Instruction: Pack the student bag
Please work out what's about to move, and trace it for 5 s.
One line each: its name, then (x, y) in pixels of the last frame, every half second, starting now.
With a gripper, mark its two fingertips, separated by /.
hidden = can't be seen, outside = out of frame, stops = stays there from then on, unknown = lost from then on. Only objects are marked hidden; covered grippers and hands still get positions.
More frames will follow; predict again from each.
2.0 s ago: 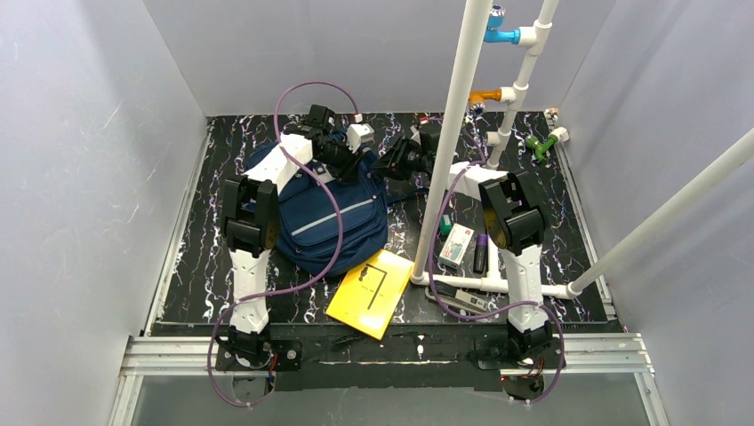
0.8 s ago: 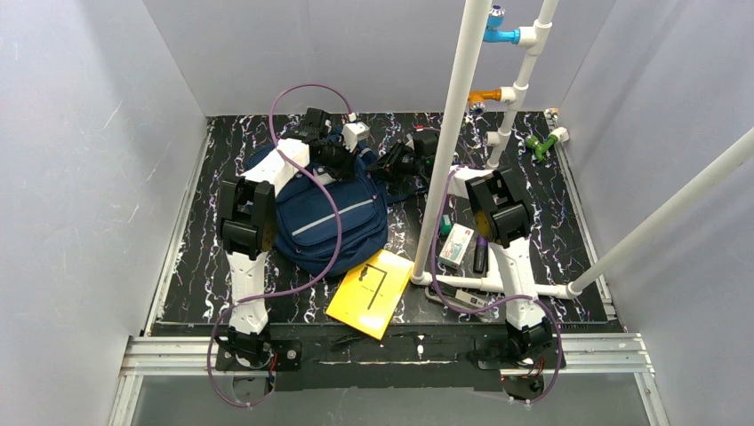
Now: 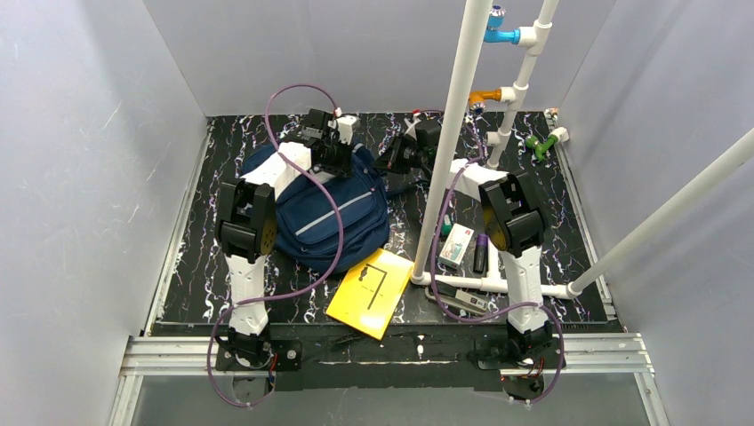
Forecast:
navy blue backpack: (322, 206) (318, 205) (317, 205) (317, 205) (317, 206) (317, 206) (317, 206) (316, 206) (314, 205) (310, 206) (306, 210)
left gripper: (342, 177)/(350, 175) (335, 176)/(343, 174) (335, 177)/(343, 175) (335, 178)/(343, 176) (336, 179)/(344, 178) (336, 179)/(344, 178) (337, 179)/(344, 177) (335, 178)/(341, 175) (334, 178)/(340, 175) (327, 177)/(335, 174) (322, 177)/(333, 176)
right gripper: (375, 164)/(379, 171) (372, 161)/(378, 168) (357, 161)/(363, 169) (358, 162)/(364, 169) (361, 167)/(367, 174) (363, 168)/(369, 175) (363, 169)/(369, 176) (368, 176)/(373, 182) (377, 188)/(382, 193) (381, 185)/(387, 191) (377, 176)/(386, 182)

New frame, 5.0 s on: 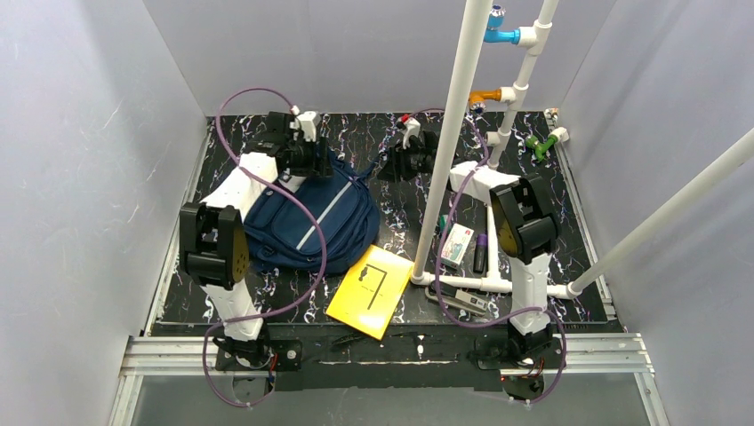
navy blue backpack: (306, 209) (306, 217) (305, 219) (304, 218) (303, 218) (303, 218) (307, 211) (306, 201) (305, 189) (308, 182) (316, 176)
yellow book: (370, 292) (378, 308) stops
left gripper: (320, 175)/(331, 174) (341, 200)/(351, 193) (350, 220)/(361, 213) (354, 240)/(365, 231) (355, 248)/(366, 238) (356, 247)/(366, 238) (342, 225)/(352, 220) (332, 213)/(342, 210) (323, 203)/(332, 201) (335, 178)/(343, 175) (347, 156)/(352, 152)
right gripper: (377, 175)/(386, 181) (377, 188)/(385, 194) (385, 194)/(393, 200) (382, 198)/(390, 203) (376, 204)/(384, 208) (373, 202)/(382, 207) (379, 196)/(387, 201) (377, 196)/(385, 202) (374, 198)/(383, 204) (360, 207)/(369, 213) (352, 210)/(362, 215)

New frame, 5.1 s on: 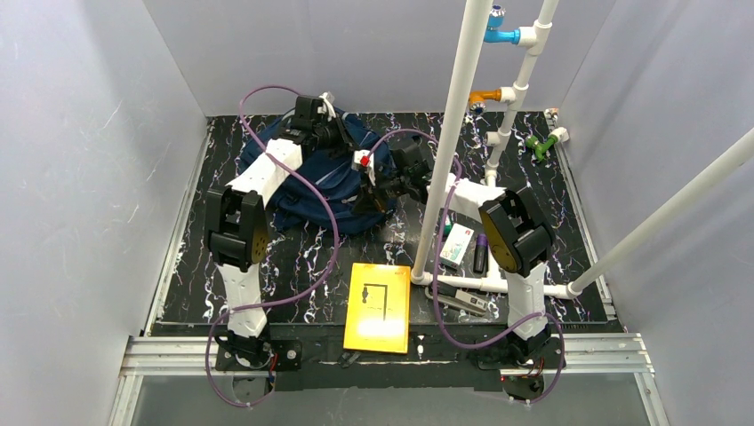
navy blue backpack: (319, 174) (339, 168) (344, 167) (339, 169) (337, 171) (334, 174) stops
left gripper: (350, 151)/(355, 147) (358, 142)/(362, 137) (349, 145)/(353, 141) (355, 154)/(358, 149) (354, 158)/(360, 153) (333, 187)/(347, 178) (331, 287)/(347, 276) (352, 307)/(363, 302) (360, 301)/(371, 295) (363, 298)/(376, 290) (364, 296)/(377, 288)
right gripper: (352, 208)/(362, 213) (351, 201)/(360, 205) (346, 197)/(355, 201) (353, 219)/(367, 225) (385, 176)/(399, 182) (389, 182)/(402, 188) (383, 196)/(396, 200) (399, 206)/(412, 210) (445, 205)/(457, 211) (442, 260)/(455, 267) (421, 303)/(435, 310)

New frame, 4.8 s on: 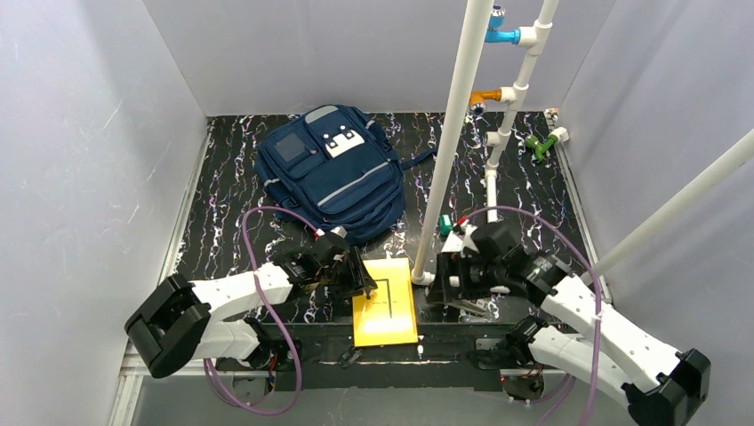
yellow book: (383, 302) (383, 302) (383, 302) (383, 302) (383, 302) (383, 301) (381, 297) (377, 294) (384, 291) (395, 288) (389, 240)
left gripper: (364, 297)/(377, 288) (363, 296)/(376, 287) (362, 296)/(374, 288) (359, 297)/(371, 290) (358, 298)/(370, 291) (357, 298)/(369, 291) (355, 298)/(367, 291) (353, 301)/(365, 295) (353, 305)/(365, 301) (349, 283)/(361, 275) (328, 273)/(344, 257)
right gripper: (426, 298)/(441, 305) (409, 312)/(424, 321) (399, 318)/(416, 327) (402, 322)/(417, 329) (400, 329)/(415, 335) (399, 328)/(413, 334) (398, 320)/(412, 327) (383, 307)/(401, 317) (391, 304)/(407, 313) (407, 303)/(421, 311) (415, 263)/(428, 273)

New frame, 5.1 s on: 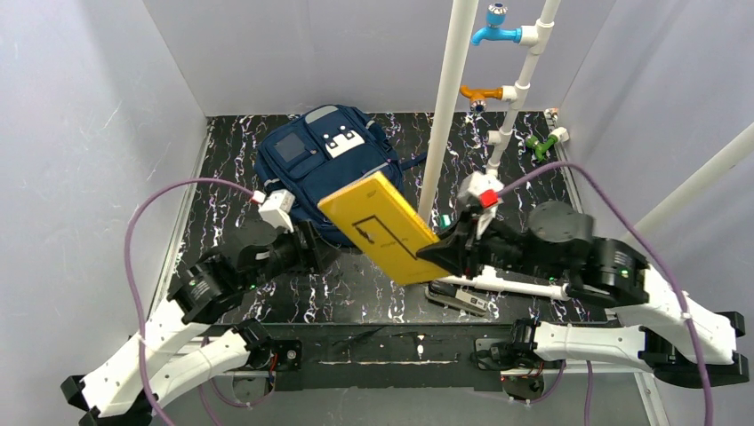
yellow book: (386, 228) (461, 188) (494, 175) (500, 170) (479, 166) (450, 172) (440, 173) (438, 175) (438, 178) (441, 180) (426, 166)
left gripper: (323, 272)/(341, 254) (348, 272)/(365, 260) (356, 262)/(373, 253) (354, 249)/(371, 238) (352, 218)/(367, 210) (372, 205)/(383, 202) (376, 185)/(385, 181) (377, 193)/(386, 188) (376, 196)/(385, 190) (368, 189)/(376, 184) (352, 166)/(359, 164)
right gripper: (416, 253)/(429, 264) (490, 223)/(504, 236) (515, 206)/(527, 218) (512, 196)/(522, 210) (475, 170)/(484, 176) (453, 174)/(463, 178) (442, 174)/(454, 179) (440, 175)/(451, 180) (440, 177)/(452, 182) (444, 179)/(456, 184) (437, 165)/(449, 169)

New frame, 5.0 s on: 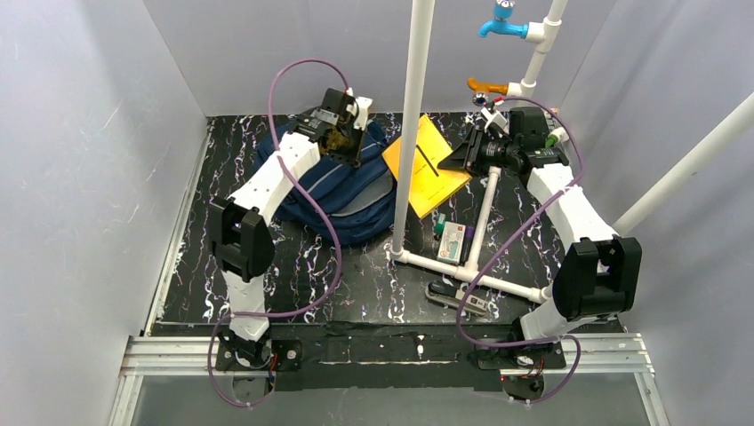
yellow book: (426, 166) (426, 166) (408, 179) (383, 179) (366, 177) (362, 175) (362, 175) hidden hidden hidden hidden
left gripper: (352, 166)/(359, 164) (351, 168)/(358, 166) (348, 159)/(354, 155) (352, 158)/(358, 155) (354, 160)/(359, 157) (352, 162)/(358, 158) (353, 159)/(359, 155) (358, 154)/(364, 149) (362, 144)/(368, 139) stops
right gripper: (437, 165)/(449, 169) (437, 165)/(449, 169) (418, 173)/(429, 178) (395, 168)/(404, 174) (381, 163)/(388, 170) (394, 161)/(402, 170) (417, 158)/(425, 170) (416, 153)/(424, 164) (416, 163)/(424, 172) (401, 179)/(410, 188) (385, 188)/(395, 197)

